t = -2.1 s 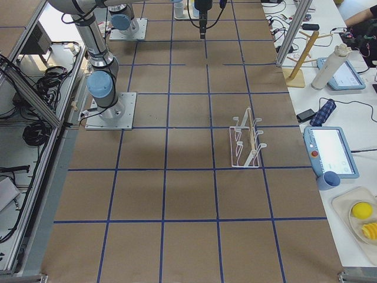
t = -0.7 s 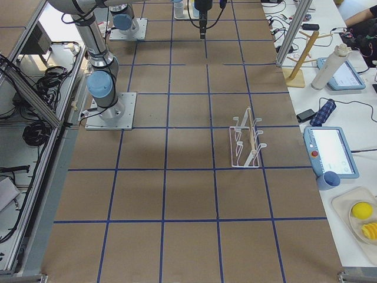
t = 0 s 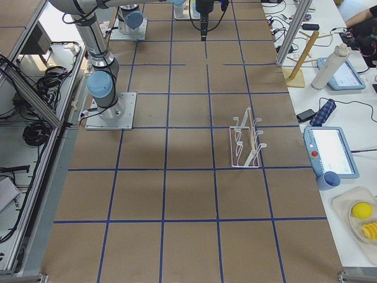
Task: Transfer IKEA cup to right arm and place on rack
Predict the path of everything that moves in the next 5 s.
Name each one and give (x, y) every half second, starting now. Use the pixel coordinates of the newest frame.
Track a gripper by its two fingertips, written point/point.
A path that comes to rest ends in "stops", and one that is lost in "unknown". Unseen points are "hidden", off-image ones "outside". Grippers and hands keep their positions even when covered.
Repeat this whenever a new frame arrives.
robot's left gripper: outside outside outside outside/(198, 2) (200, 1)/(197, 3) (200, 2)/(197, 4) (199, 4)/(198, 5) (199, 2)/(199, 2) outside outside outside
robot's right gripper: (204, 29)/(203, 41) (204, 33)/(204, 45) (205, 46)/(207, 59) (202, 60)/(204, 76) (198, 54)/(198, 73) (196, 40)/(192, 60) (197, 27)/(188, 46) (200, 21)/(189, 38) (207, 16)/(196, 33) (214, 6)/(203, 23) outside/(205, 12)

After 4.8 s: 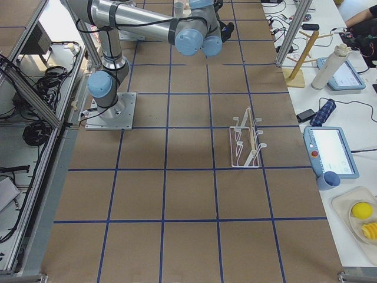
robot's right gripper: outside/(205, 15) outside/(205, 9) outside/(202, 8) outside outside outside outside outside outside outside/(208, 6) (216, 20)/(211, 33)

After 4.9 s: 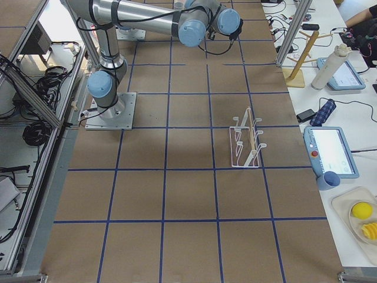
light blue cup: hidden hidden (223, 78) (228, 92) (233, 107) (235, 112) (235, 116) (234, 122) stops
robot's right gripper: (215, 16)/(210, 29) (220, 46)/(218, 57) (231, 71)/(232, 80) (239, 94)/(239, 103) (240, 100)/(240, 109) (241, 104)/(241, 113) (243, 102)/(243, 115) (243, 95)/(243, 109) (231, 66)/(232, 79) (215, 36)/(215, 48) (204, 26)/(204, 37)

